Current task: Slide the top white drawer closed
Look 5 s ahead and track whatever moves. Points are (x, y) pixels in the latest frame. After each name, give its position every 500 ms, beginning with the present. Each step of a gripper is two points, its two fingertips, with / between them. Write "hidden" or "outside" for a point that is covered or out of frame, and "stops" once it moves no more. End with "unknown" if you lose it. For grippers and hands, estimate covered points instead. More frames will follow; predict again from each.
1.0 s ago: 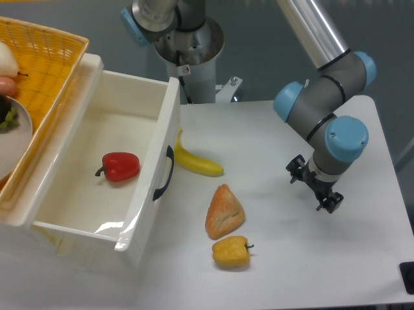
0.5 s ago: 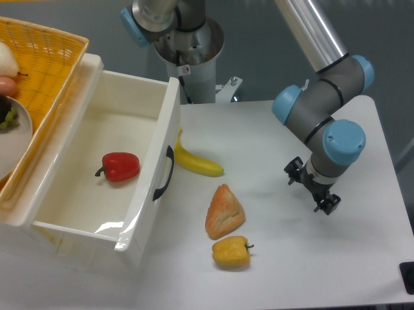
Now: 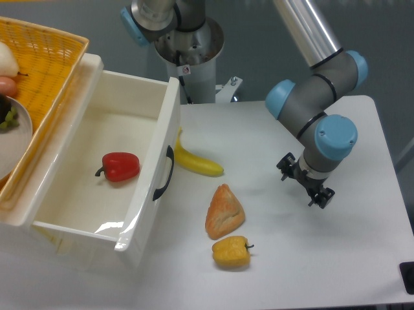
white drawer with black handle: (107, 165) (107, 165) (107, 165) (107, 165) (107, 165) (107, 165) (107, 165) (107, 165) (106, 165) (103, 163) (98, 162)
red bell pepper: (120, 167) (120, 167) (120, 167) (120, 167) (120, 167) (120, 167) (120, 167) (120, 167) (119, 166) (116, 165) (111, 163)
gripper: (311, 200)/(286, 176) (297, 204)/(268, 186) (273, 203)/(265, 200) (248, 198)/(248, 198) (212, 187)/(212, 187) (198, 186)/(198, 186) (185, 177)/(185, 177) (181, 175)/(181, 175) (175, 172)/(175, 172) (171, 169)/(171, 169) (167, 168)/(167, 168)

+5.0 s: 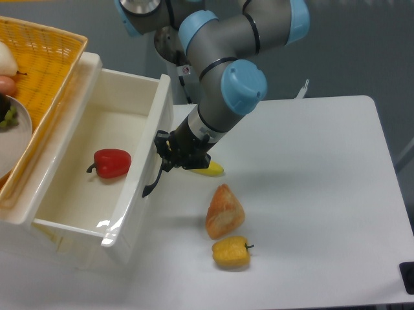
white drawer with black handle: (98, 162) (93, 161) (85, 158) (76, 157) (66, 155) (55, 154) (46, 152) (41, 151) stops
red bell pepper: (111, 163) (105, 162) (97, 160) (88, 159) (78, 157) (69, 156) (61, 155) hidden hidden hidden hidden
gripper: (167, 168)/(167, 168) (161, 166)/(161, 166) (153, 162)/(153, 162) (142, 160)/(142, 160) (131, 158)/(131, 158) (121, 157)/(121, 157) (110, 155)/(110, 155) (106, 155)/(106, 155) (104, 155)/(104, 155) (174, 179)/(142, 165) (272, 169)/(235, 157)

